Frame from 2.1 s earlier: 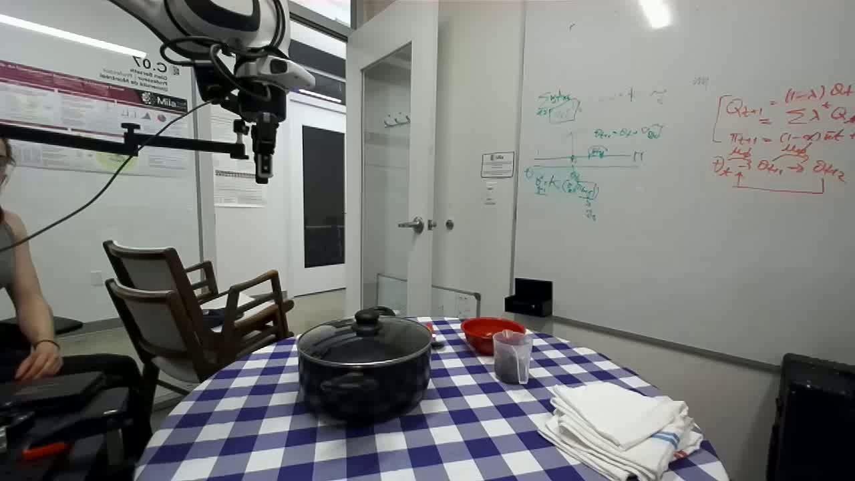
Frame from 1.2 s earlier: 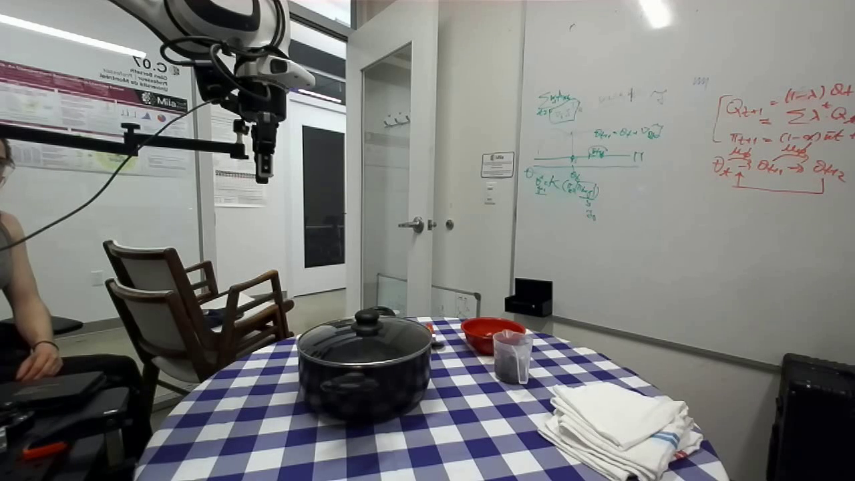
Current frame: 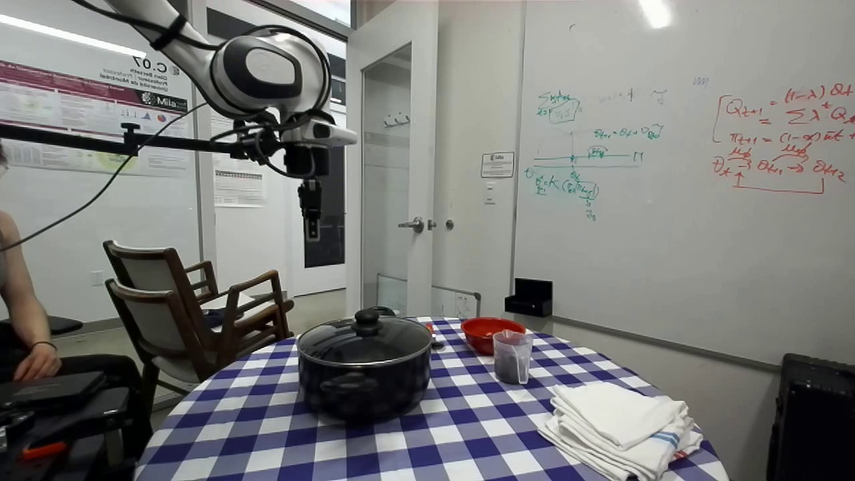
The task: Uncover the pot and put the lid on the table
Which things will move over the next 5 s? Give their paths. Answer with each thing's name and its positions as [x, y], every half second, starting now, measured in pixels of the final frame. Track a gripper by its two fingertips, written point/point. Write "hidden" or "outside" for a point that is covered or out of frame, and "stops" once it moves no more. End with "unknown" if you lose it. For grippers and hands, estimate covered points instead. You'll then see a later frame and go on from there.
glass lid with black knob: [365, 338] [365, 338] [365, 338] [365, 338] [365, 338] [364, 338] [362, 331] [346, 286] [300, 310] [254, 334] [215, 358]
gripper: [315, 241]/[312, 237] [341, 284]/[340, 276] [362, 298]/[363, 289] [371, 313]/[370, 302] [371, 322]/[370, 310] [367, 326]/[367, 319] [366, 321]/[366, 315] [351, 266]/[350, 263] [274, 263]/[277, 261] [214, 321]/[225, 312] [220, 338]/[236, 327]

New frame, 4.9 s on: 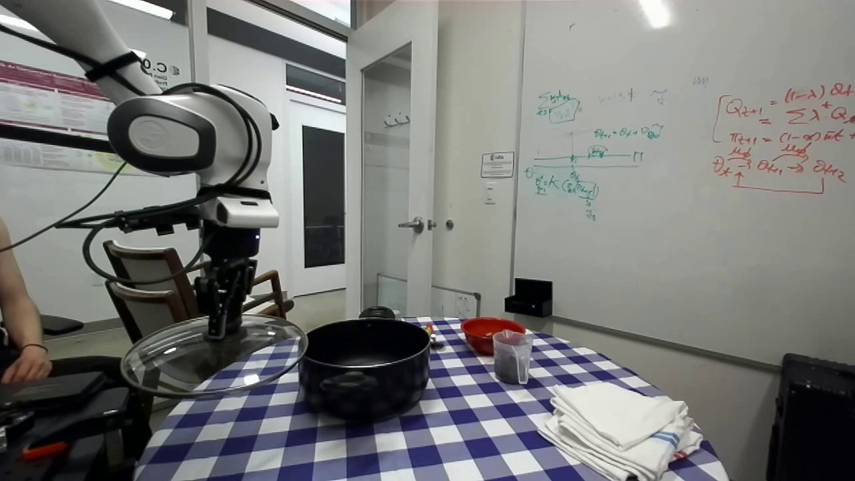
glass lid with black knob: [214, 355] [222, 376] [224, 381] [224, 380] [209, 370] [184, 359] [180, 385] [177, 411] [184, 432] [203, 442] [220, 449]
gripper: [219, 336]/[234, 324] [219, 358]/[239, 344] [219, 361]/[241, 347] [220, 360]/[242, 346] [209, 344]/[236, 334] [181, 331]/[212, 324] [166, 354]/[197, 345] [167, 387]/[197, 376] [185, 409]/[215, 395] [199, 423]/[230, 407] [215, 429]/[246, 412]

